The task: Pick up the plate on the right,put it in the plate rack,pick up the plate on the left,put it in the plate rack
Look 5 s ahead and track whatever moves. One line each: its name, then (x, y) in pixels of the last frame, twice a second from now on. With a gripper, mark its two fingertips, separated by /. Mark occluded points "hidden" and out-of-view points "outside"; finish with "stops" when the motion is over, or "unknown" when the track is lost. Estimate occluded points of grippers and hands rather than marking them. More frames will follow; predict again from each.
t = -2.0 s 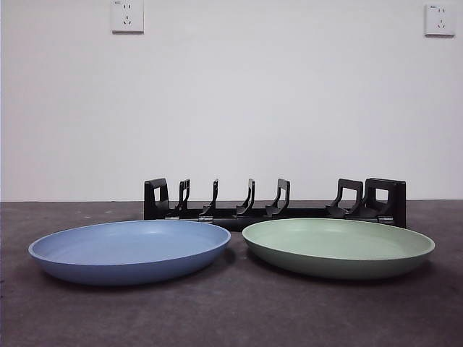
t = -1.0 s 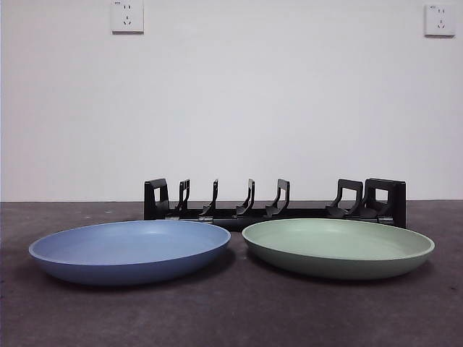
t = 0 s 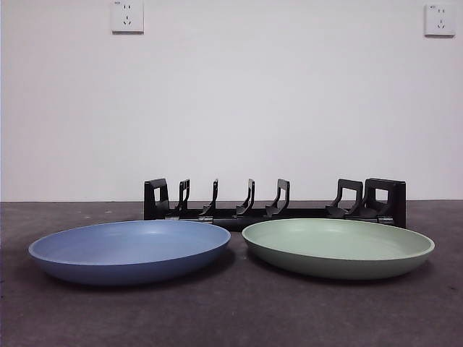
green plate: (339, 248) (339, 248) (339, 248) (339, 248) (339, 248) (334, 248) (329, 241) (327, 163) (321, 82) (310, 48) (307, 39)
left gripper: outside outside outside outside outside outside outside outside (192, 33)/(208, 5) (217, 43)/(229, 7) (225, 52)/(240, 22)
right gripper: outside outside (405, 129)/(462, 153) (380, 196)/(450, 221) (377, 228)/(438, 247) (395, 245)/(417, 249) (395, 231)/(405, 231) (391, 154)/(401, 154) (389, 78)/(399, 80) (380, 55)/(387, 61) (374, 60)/(379, 67)

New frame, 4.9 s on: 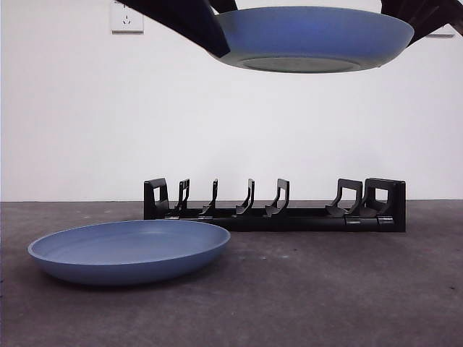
green plate: (307, 39) (305, 39) (304, 39) (291, 39) (268, 38) (241, 26) (219, 71) (211, 130) (207, 160) (207, 164) (207, 165)
left gripper: (224, 54)/(240, 20) (234, 40)/(238, 31) (238, 40)/(241, 32) (240, 41)/(243, 34) (249, 27)/(251, 21) outside (228, 73)/(226, 69) (224, 105)/(222, 101) (221, 136)/(220, 132) (219, 147)/(219, 143) (208, 156)/(220, 148)
right gripper: (374, 60)/(379, 67) (373, 60)/(378, 67) (371, 60)/(376, 66) (357, 47)/(370, 62) (339, 29)/(363, 56) outside outside (357, 1)/(394, 46) (354, 12)/(391, 56) stops

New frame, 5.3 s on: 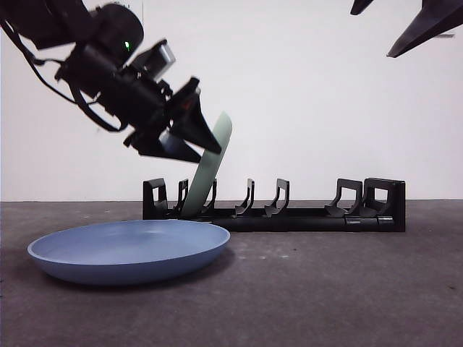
blue plate: (130, 252) (130, 252) (130, 252) (128, 252) (126, 252) (148, 198) (223, 98) (266, 46) (266, 40) (283, 41) (301, 32)
left gripper: (201, 161)/(221, 151) (167, 34)/(186, 29) outside outside outside outside outside (167, 59)/(192, 25) (183, 51)/(186, 41) (197, 45)/(200, 36) (307, 0)/(306, 0)
right gripper: (352, 14)/(389, 56) (337, 11)/(371, 51) (262, 110)/(300, 139) (231, 184)/(257, 200) (215, 243)/(225, 247) (238, 188)/(247, 190) (306, 98)/(314, 104) (347, 57)/(354, 66) (348, 53)/(358, 66) (336, 14)/(362, 49) outside

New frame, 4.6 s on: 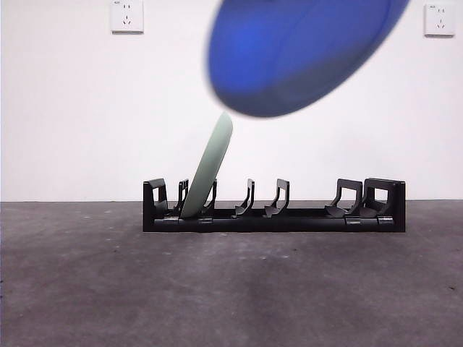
blue plate: (310, 27) (298, 35) (284, 100) (278, 139) (276, 165) stops
left gripper: outside (307, 2)/(306, 1) (301, 80)/(301, 76) (295, 124)/(297, 120) (289, 152)/(297, 148) (277, 107)/(302, 101) outside outside outside outside outside

